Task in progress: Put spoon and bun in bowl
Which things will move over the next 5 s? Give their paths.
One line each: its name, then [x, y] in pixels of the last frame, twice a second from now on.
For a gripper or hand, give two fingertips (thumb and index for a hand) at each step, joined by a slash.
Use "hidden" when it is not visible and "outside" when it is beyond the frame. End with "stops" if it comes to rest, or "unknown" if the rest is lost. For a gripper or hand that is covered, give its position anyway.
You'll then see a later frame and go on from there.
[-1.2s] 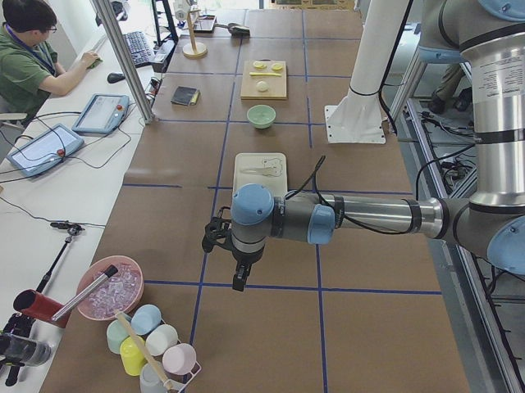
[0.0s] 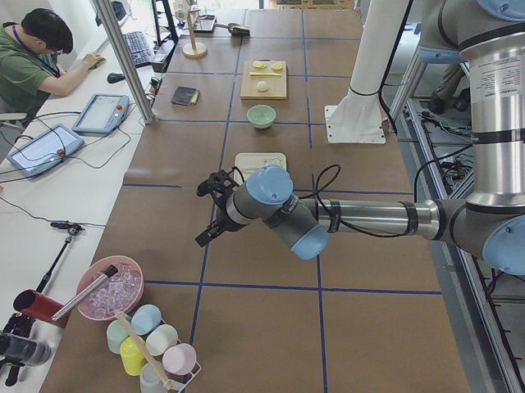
white spoon: [259, 170] [259, 170] [259, 170] [259, 170] [259, 170] [259, 170] [259, 170] [257, 160] [256, 136] [255, 112] hidden
human hand on the right: [98, 58]/[105, 59] [86, 61]/[93, 62] [74, 63]/[81, 64] [63, 65]/[69, 67] [60, 66]/[55, 66] [59, 66]/[54, 66] [60, 66]/[54, 66] [59, 66]/[53, 66] [59, 65]/[52, 66] [59, 64]/[53, 65] [61, 62]/[57, 61]
robot's left gripper: [202, 241]/[225, 222] [200, 204]/[222, 188] [224, 179]/[239, 161] [227, 176]/[236, 159] [242, 171]/[247, 156] [250, 173]/[254, 163] [251, 173]/[253, 165] [251, 161]/[252, 160] [249, 128]/[249, 127] [255, 109]/[254, 108] [257, 115]/[255, 107]

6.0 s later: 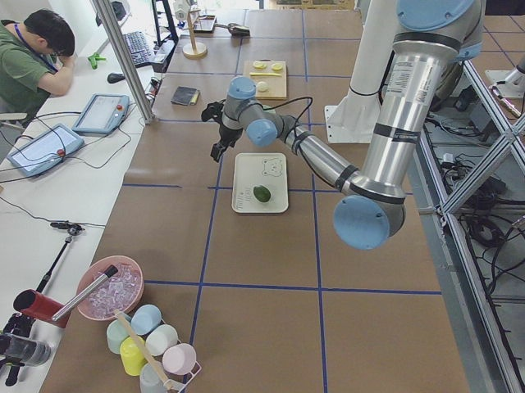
white round bun: [262, 85] [262, 85] [262, 85] [262, 85] [262, 85] [262, 85] [260, 89] [258, 98] [261, 108] [264, 112] [265, 113]
robot's left gripper: [218, 161]/[232, 148] [208, 236]/[224, 216] [227, 283]/[237, 254] [230, 287]/[240, 257] [230, 287]/[240, 257] [230, 287]/[240, 257] [229, 286]/[239, 256] [229, 284]/[239, 255] [229, 284]/[239, 254] [229, 284]/[239, 255] [232, 289]/[241, 259]
robot's right gripper: [257, 3]/outside [253, 15]/[249, 10] [252, 38]/[248, 31] [257, 69]/[254, 61] [261, 86]/[259, 78] [262, 86]/[261, 85] [259, 87]/[259, 87] [256, 98]/[256, 98] [260, 106]/[260, 105] [260, 105]/[260, 94] [251, 85]/[248, 74]

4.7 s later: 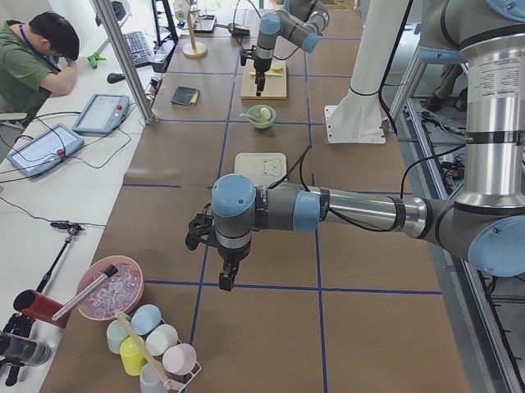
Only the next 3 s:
robot's left gripper: [229, 285]/[239, 256] [235, 292]/[244, 262] [239, 293]/[247, 262] [242, 290]/[249, 260] stops
robot's right gripper: [257, 97]/[256, 86] [246, 73]/[242, 63] [241, 41]/[235, 32] [252, 15]/[249, 8] [266, 6]/[264, 1] [268, 2]/outside [268, 2]/outside

